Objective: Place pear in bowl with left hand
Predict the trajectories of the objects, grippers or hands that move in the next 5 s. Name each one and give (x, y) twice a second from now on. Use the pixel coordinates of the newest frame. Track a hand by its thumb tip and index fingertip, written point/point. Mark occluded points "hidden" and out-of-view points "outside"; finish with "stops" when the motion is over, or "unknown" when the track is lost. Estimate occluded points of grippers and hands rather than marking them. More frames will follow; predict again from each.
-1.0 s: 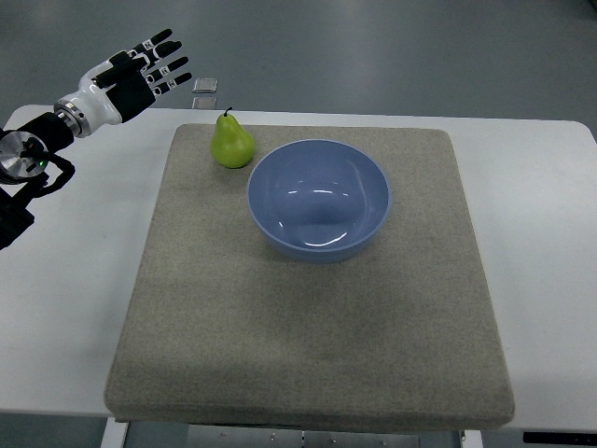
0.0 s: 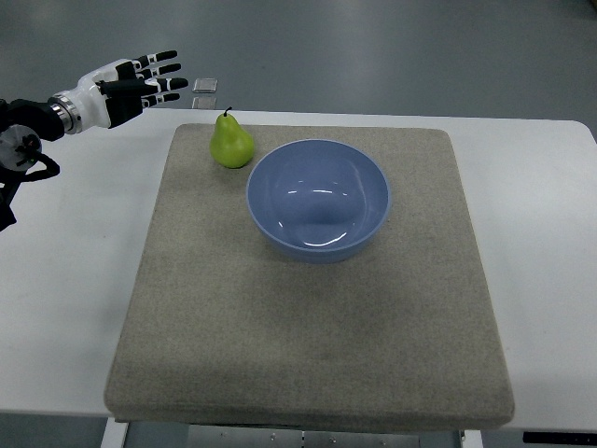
green pear: (232, 143) (232, 143) (232, 143) (233, 144) (232, 138) (225, 114) (254, 104) (295, 141) (320, 188) (311, 211) (313, 218)
black and white robot hand: (187, 83)/(176, 53) (199, 108)/(202, 50) (209, 144)/(230, 86) (227, 164)/(249, 106) (234, 169)/(254, 115) (230, 145)/(246, 100) (255, 139)/(280, 94) (291, 177)/(326, 134) (304, 210)/(351, 155) (312, 176)/(360, 101) (274, 93)/(294, 25)

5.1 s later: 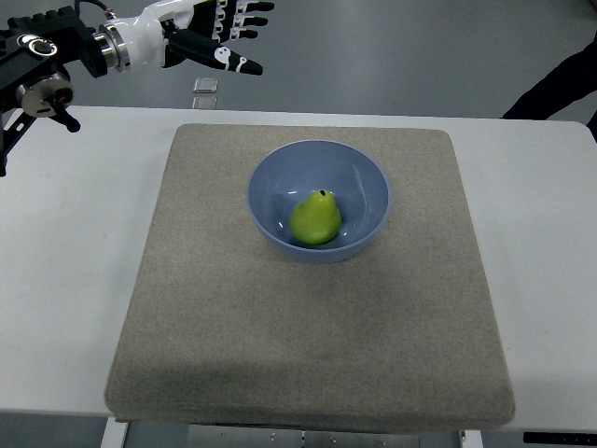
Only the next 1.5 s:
black and white robot hand: (261, 71)/(273, 6) (205, 64)/(199, 19) (196, 62)/(191, 30) (188, 60)/(185, 38)

